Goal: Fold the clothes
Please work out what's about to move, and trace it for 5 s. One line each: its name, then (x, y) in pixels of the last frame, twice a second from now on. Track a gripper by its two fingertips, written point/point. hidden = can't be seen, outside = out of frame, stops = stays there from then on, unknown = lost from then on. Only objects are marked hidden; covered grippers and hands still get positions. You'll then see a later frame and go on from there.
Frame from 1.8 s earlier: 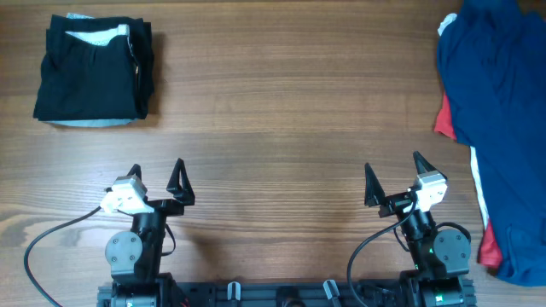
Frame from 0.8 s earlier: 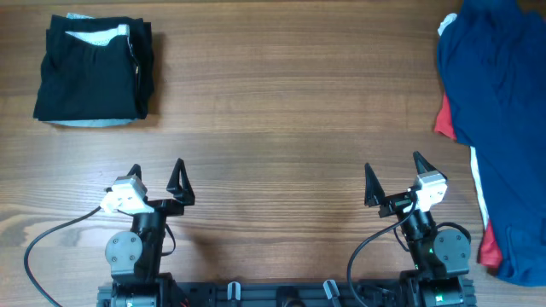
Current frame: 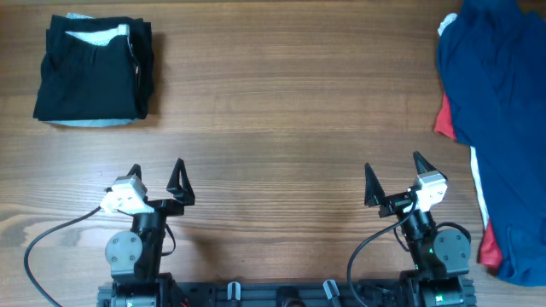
blue polo shirt: (505, 128) (505, 128) (505, 128) (505, 128) (505, 128) (505, 128) (505, 128) (507, 127) (472, 130) (404, 134) (353, 140)
robot's left gripper: (138, 165)/(179, 160) (138, 165)/(179, 160) (135, 167)/(176, 160) (131, 135)/(174, 125) (179, 117)/(220, 114) (205, 127)/(241, 124) (217, 122)/(253, 123) (218, 120)/(253, 121) (209, 96)/(247, 100) (148, 104)/(192, 100) (127, 109)/(172, 99)
robot's right gripper: (369, 165)/(413, 154) (372, 163)/(417, 151) (370, 162)/(416, 146) (351, 88)/(393, 72) (335, 67)/(372, 60) (423, 93)/(453, 111) (457, 119)/(475, 133) (466, 122)/(467, 122) (432, 50)/(432, 50) (264, 106)/(265, 106) (229, 83)/(229, 83)

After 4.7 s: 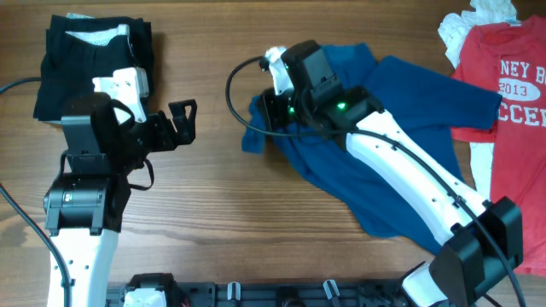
blue polo shirt: (384, 133) (333, 144) (319, 151) (314, 157) (312, 159) (312, 159) (311, 158) (287, 137) (285, 140) (282, 143) (285, 129)
robot's left gripper: (148, 107)/(193, 103) (98, 116)/(142, 97) (117, 104)/(158, 89) (203, 85)/(239, 88) (206, 103)/(233, 111) (213, 109)/(229, 115) (210, 94)/(210, 94) (157, 28)/(157, 28) (132, 32)/(147, 32) (113, 89)/(159, 84) (134, 96)/(177, 90)
robot's right gripper: (255, 100)/(257, 100) (200, 136)/(201, 135) (252, 105)/(292, 92) (315, 84)/(356, 82) (318, 83)/(358, 81) (318, 84)/(358, 82) (318, 85)/(358, 83) (321, 115)/(361, 115) (320, 150)/(357, 150) (328, 155)/(362, 157) (333, 96)/(361, 103)

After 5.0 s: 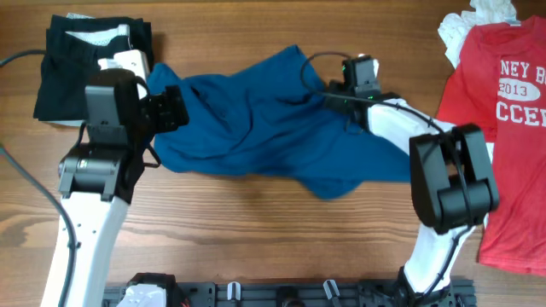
blue polo shirt: (285, 129) (299, 110) stops
robot's left gripper: (134, 96)/(177, 90) (154, 100)/(196, 95) (164, 153)/(200, 144) (167, 168)/(202, 153) (167, 165)/(203, 149) (159, 159)/(196, 143) (128, 156)/(164, 134) (127, 156)/(164, 134) stops
robot's right gripper: (333, 96)/(361, 103) (354, 64)/(388, 75) (324, 93)/(354, 101) (304, 164)/(334, 170) (328, 170)/(358, 177) (349, 170)/(349, 170) (391, 162)/(392, 162) (359, 123)/(359, 123) (363, 89)/(387, 96) (335, 121)/(352, 130) (340, 107)/(356, 116)

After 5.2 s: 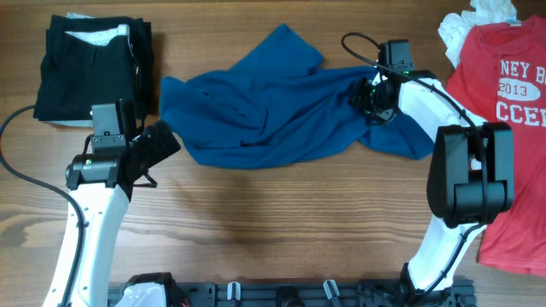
blue polo shirt: (295, 109) (296, 106) (298, 107) (298, 107) (298, 107) (301, 105) (289, 115) (272, 141) (269, 150) stops
robot's left gripper: (131, 156)/(168, 136) (131, 158)/(168, 138) (132, 163)/(169, 145) (149, 164)/(182, 150) (202, 157)/(232, 158) (208, 155)/(209, 155) (159, 120)/(159, 120) (151, 124)/(151, 124) (202, 85)/(202, 85) (180, 120)/(206, 122) (190, 146)/(207, 154)
robot's right gripper: (350, 101)/(366, 110) (370, 103)/(370, 104) (396, 99)/(398, 99) (396, 101)/(397, 101) (396, 99)/(397, 100) (396, 99)/(397, 99) (420, 102)/(420, 102) (445, 104)/(445, 104) (403, 106)/(403, 106) (403, 109)/(405, 110) (400, 109)/(402, 111)

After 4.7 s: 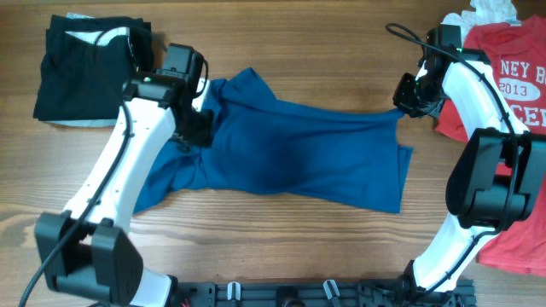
robot's left gripper: (184, 133)/(205, 138) (181, 151)/(199, 159) (157, 145)/(168, 147) (180, 124)/(192, 127) (202, 129)/(212, 136) (195, 133)/(211, 144) (194, 140)/(206, 147) (197, 142)/(198, 142) (183, 94)/(183, 94) (177, 115)/(201, 120) (180, 133)/(199, 138)
robot's right gripper: (401, 109)/(404, 110) (399, 110)/(402, 111) (399, 109)/(403, 111) (398, 109)/(403, 111) (398, 109)/(403, 112) (398, 109)/(403, 112) (398, 109)/(404, 111) (400, 109)/(402, 110) (405, 87)/(405, 88) stops

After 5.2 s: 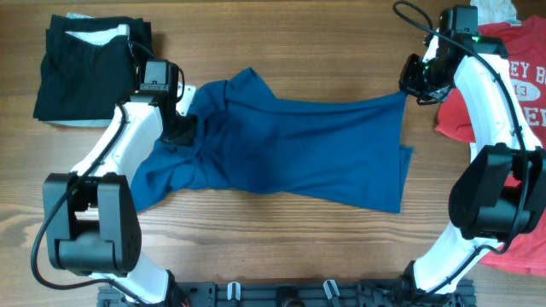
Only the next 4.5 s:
blue polo shirt: (275, 145) (275, 145) (275, 145) (275, 145) (259, 174) (244, 203) (249, 203) (279, 166) (284, 149) (289, 133)
robot's left gripper: (173, 131)/(192, 136) (181, 133)/(196, 137) (184, 135)/(193, 137) (180, 125)/(180, 125) (142, 73)/(142, 73) outside outside outside outside outside
robot's right gripper: (404, 88)/(407, 89) (403, 88)/(407, 89) (403, 88)/(407, 89) (405, 88)/(406, 88) (431, 65)/(431, 65) outside outside (484, 31)/(485, 32) (432, 11)/(432, 11) (416, 15)/(416, 15)

